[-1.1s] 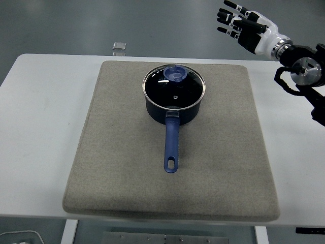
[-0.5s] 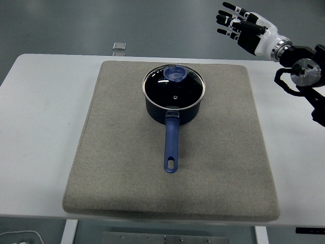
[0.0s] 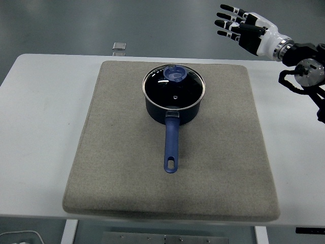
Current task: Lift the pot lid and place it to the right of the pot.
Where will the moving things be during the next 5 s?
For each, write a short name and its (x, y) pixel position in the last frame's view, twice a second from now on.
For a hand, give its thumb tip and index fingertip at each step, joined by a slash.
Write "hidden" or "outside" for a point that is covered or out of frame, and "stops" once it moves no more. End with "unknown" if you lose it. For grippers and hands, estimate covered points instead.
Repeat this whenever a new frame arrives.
glass pot lid with blue knob: (174, 87) (174, 87) (174, 87) (174, 87) (174, 87) (174, 87) (174, 87) (173, 86) (173, 84) (179, 75) (209, 60)
black and white five-fingered robot hand: (215, 22)/(221, 6) (214, 38)/(217, 17) (216, 50)/(215, 23) (207, 68)/(200, 37) (196, 75)/(181, 45) (190, 79)/(169, 53) (185, 81)/(164, 57) (181, 83)/(162, 65) (181, 81)/(164, 64) (188, 72)/(171, 55) (218, 57)/(203, 40)

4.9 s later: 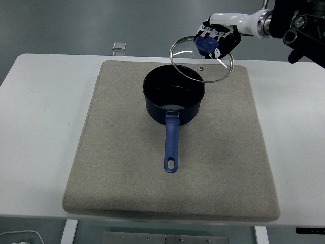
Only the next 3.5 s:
glass pot lid with blue knob: (202, 59) (233, 64) (239, 77) (231, 90) (231, 95) stops
black and white five-fingered robot hand: (210, 56)/(195, 39) (241, 62)/(227, 45) (246, 76)/(235, 59) (236, 88)/(226, 70) (232, 87)/(223, 60) (215, 59)/(214, 32) (211, 27)/(215, 10) (216, 12)/(222, 3)

